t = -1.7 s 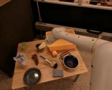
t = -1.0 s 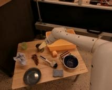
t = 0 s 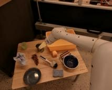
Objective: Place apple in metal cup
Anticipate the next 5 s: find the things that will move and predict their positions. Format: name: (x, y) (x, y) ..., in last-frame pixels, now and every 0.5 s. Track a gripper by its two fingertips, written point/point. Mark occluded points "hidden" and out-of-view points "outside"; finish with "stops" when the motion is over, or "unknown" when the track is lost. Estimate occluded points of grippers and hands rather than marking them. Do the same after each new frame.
robot's right gripper: (47, 42)/(40, 49) (47, 42)/(40, 49) (51, 43)/(43, 49) (54, 43)/(45, 49) (53, 43)/(45, 49) (53, 43)/(45, 49) (53, 43)/(45, 49) (53, 44)/(45, 51) (54, 47)/(45, 53) (55, 50)/(47, 56) (56, 51)/(47, 56)

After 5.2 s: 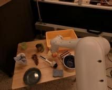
small red-orange apple: (54, 54) (54, 54) (54, 53) (53, 50) (49, 45) (43, 42) (39, 41) (39, 42) (39, 43) (39, 45) (39, 46)
robot's right gripper: (56, 51)/(48, 56) (55, 52)/(47, 57) (55, 52)/(49, 55) (54, 48)/(48, 52) (50, 43)/(44, 47) (42, 39)/(36, 44) (38, 39)/(33, 44) (38, 40)/(33, 45) (38, 41)/(33, 46) (39, 41)/(33, 47) (40, 41)/(33, 47)

